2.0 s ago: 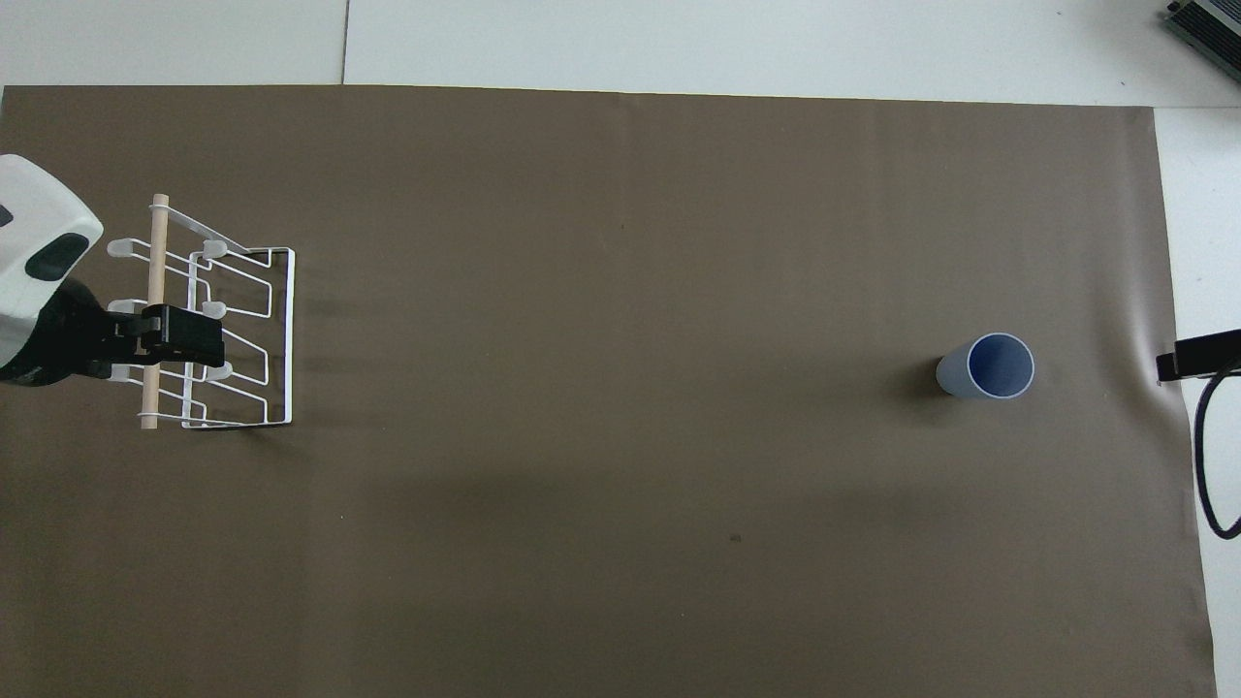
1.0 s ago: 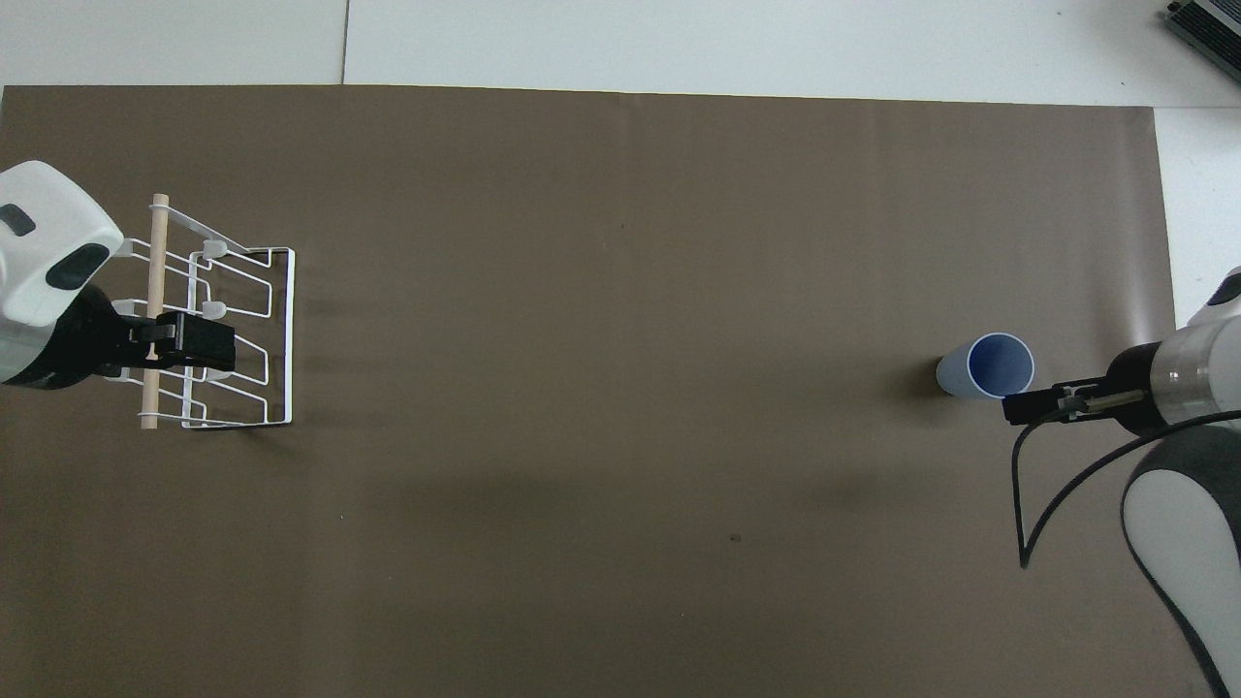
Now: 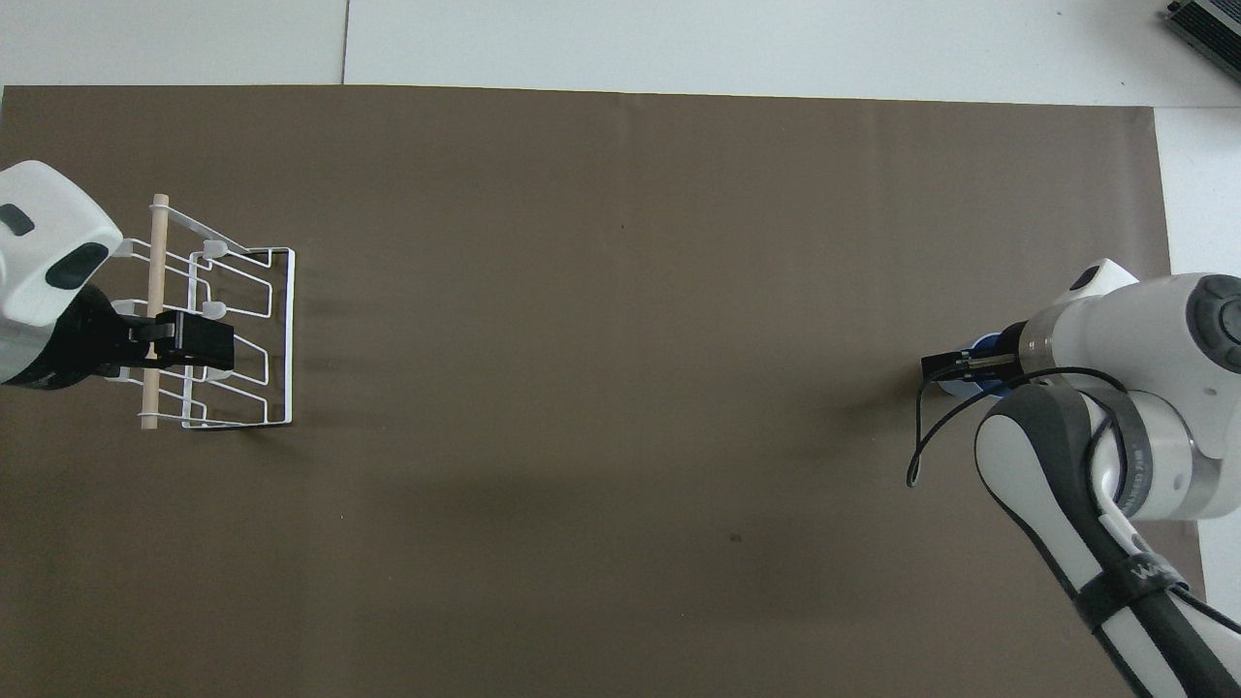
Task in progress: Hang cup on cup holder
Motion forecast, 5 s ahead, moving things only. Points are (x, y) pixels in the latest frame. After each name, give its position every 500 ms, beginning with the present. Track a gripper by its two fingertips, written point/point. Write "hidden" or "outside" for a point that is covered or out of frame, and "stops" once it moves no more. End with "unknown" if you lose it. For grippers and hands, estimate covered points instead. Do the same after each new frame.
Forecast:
blue plastic cup: (987, 366) (987, 366) (987, 366) (982, 373) (965, 369) (894, 351) (762, 359) (656, 359) (555, 346) (470, 328) (388, 348)
robot's left gripper: (221, 356)/(113, 363) (222, 352)/(114, 359) (222, 344)/(114, 351) (235, 349)/(128, 355) (239, 355)/(132, 353) (231, 364)/(123, 360) (171, 368)/(59, 355) (211, 353)/(113, 360) (254, 321)/(181, 369) (271, 260)/(252, 371) (300, 278)/(300, 393)
robot's right gripper: (1001, 364)/(928, 370) (983, 382)/(913, 388) (959, 388)/(925, 391) (948, 386)/(944, 386) (942, 374)/(938, 374) (878, 353)/(874, 354) (746, 365)/(743, 365) (646, 356)/(644, 355) (550, 343)/(547, 343) (463, 325)/(460, 325) (378, 346)/(374, 346)

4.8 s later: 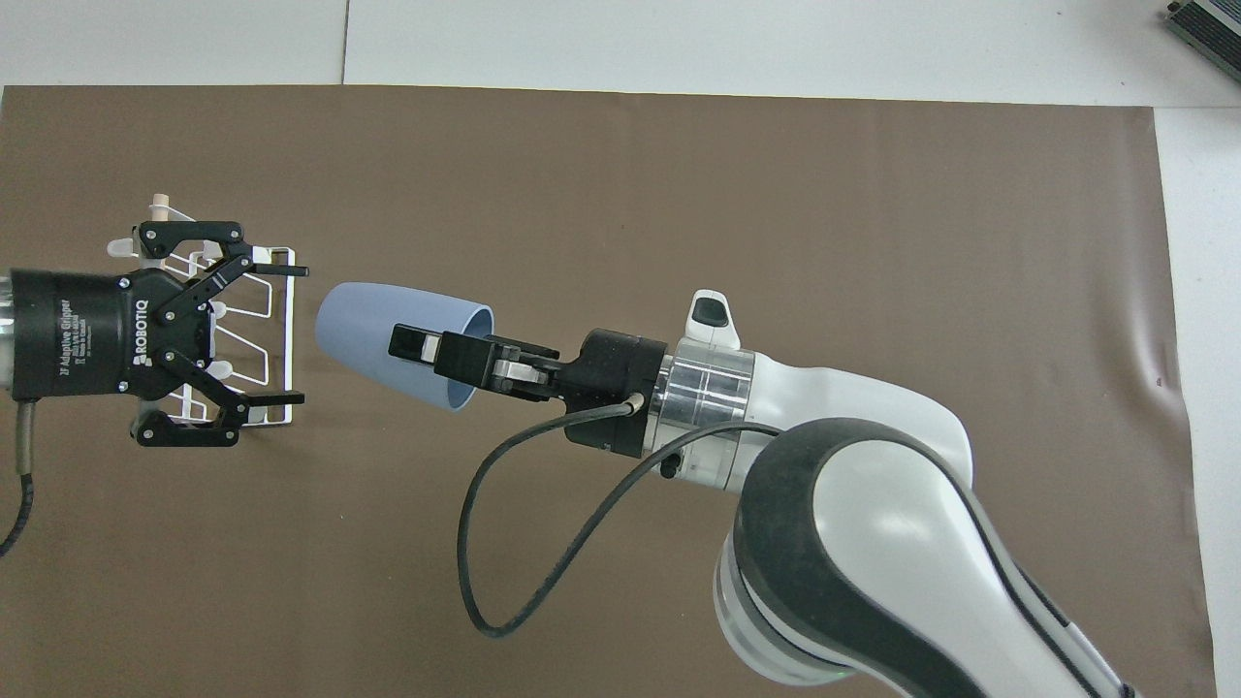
blue plastic cup: (403, 343) (366, 355) (359, 349) (360, 349) (365, 347) (365, 347) (366, 347) (370, 349) (335, 356) (264, 361) (244, 357)
robot's left gripper: (299, 274)/(296, 389) (296, 270)/(298, 388) (312, 265)/(312, 388) (326, 269)/(323, 393) (337, 282)/(332, 376) (337, 282)/(331, 376) (339, 283)/(333, 376) (342, 285)/(335, 378) (308, 297)/(292, 379) (244, 303)/(212, 375) (237, 304)/(185, 368)
robot's right gripper: (397, 341)/(394, 340) (357, 356)/(353, 356) (347, 350)/(343, 349) (349, 347)/(345, 346) (353, 345)/(349, 344) (353, 345)/(349, 344) (359, 343)/(347, 341) (403, 344)/(340, 335) (420, 338)/(342, 345) (487, 301)/(397, 350) (596, 262)/(531, 344)

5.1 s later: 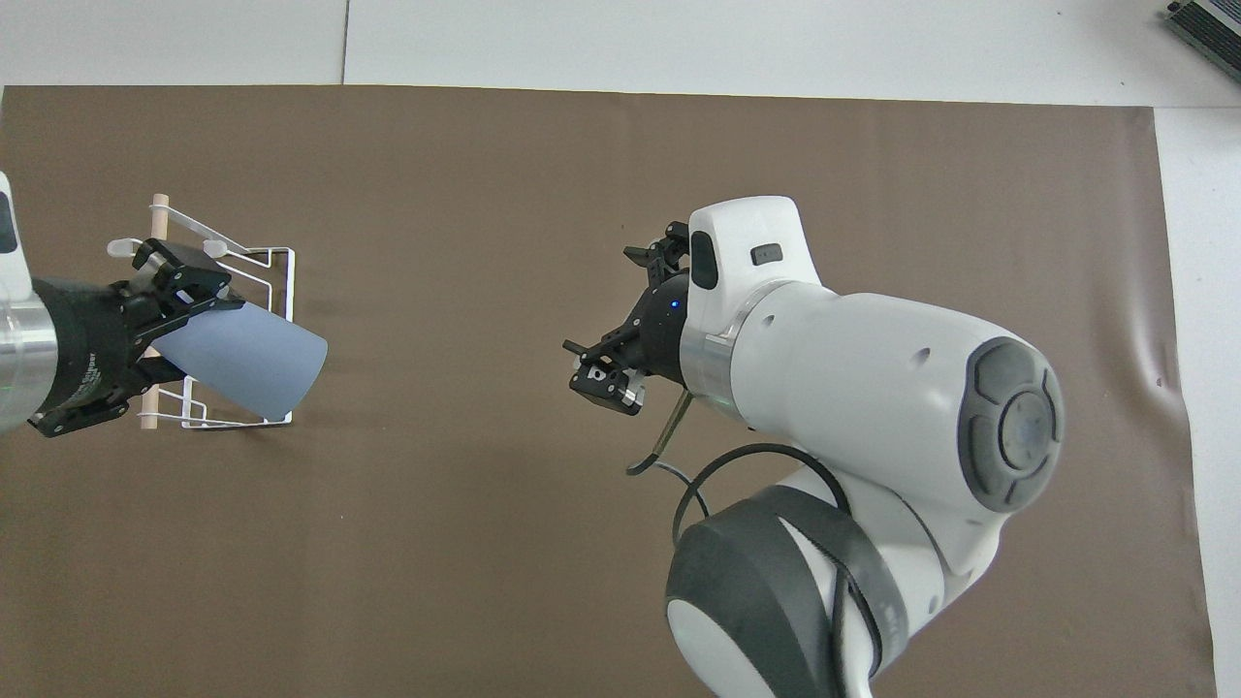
blue plastic cup: (241, 357) (165, 294) (136, 242) (156, 226) (174, 222) (192, 233) (202, 247) (230, 264) (242, 270) stops
robot's left gripper: (228, 298)/(176, 362) (145, 237)/(94, 298) (113, 184)/(60, 240) (136, 172)/(79, 218) (156, 171)/(100, 213) (178, 186)/(123, 226) (194, 207)/(138, 243) (203, 204)/(128, 253) (228, 203)/(146, 242) (194, 256)/(91, 272) (119, 319)/outside
robot's right gripper: (626, 256)/(570, 341) (770, 296)/(735, 383) (979, 302)/(919, 366) (1046, 352)/(946, 369) (1112, 358)/(1008, 355) (1163, 332)/(1062, 319) stops

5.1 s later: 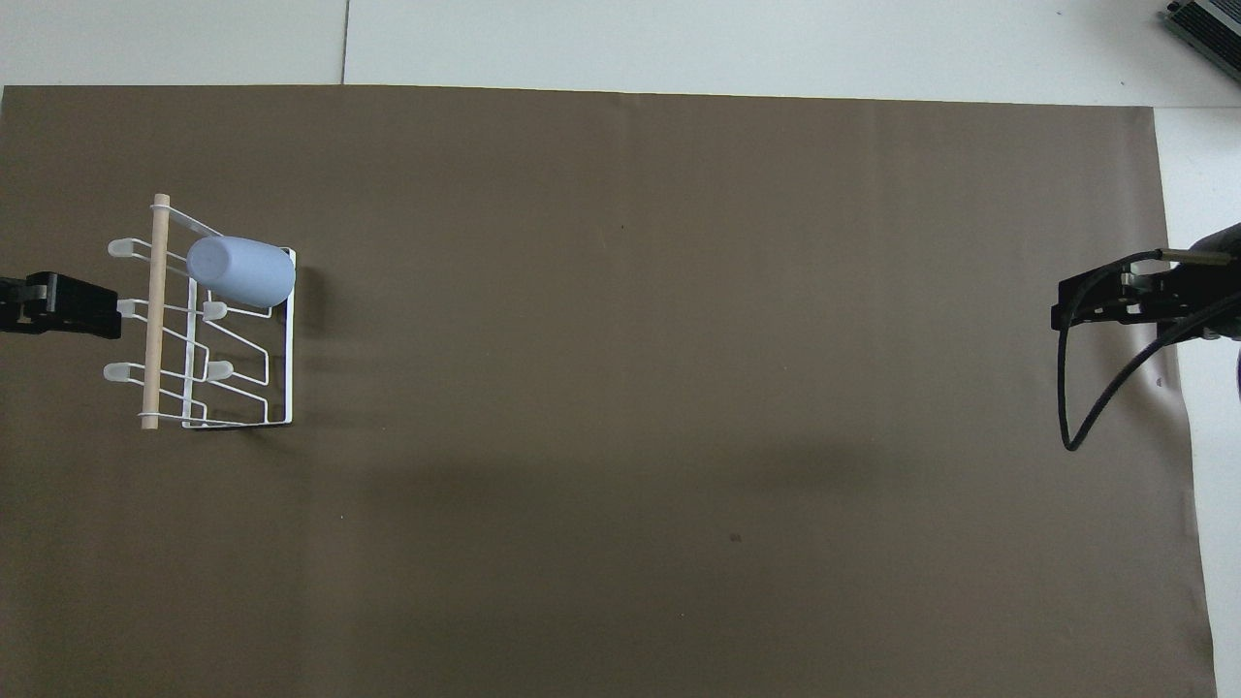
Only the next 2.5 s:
robot's left gripper: (106, 323)/outside (101, 341)/outside (93, 343)/outside (119, 358)/(1, 359) (128, 370)/(11, 366) (128, 373)/(12, 368)

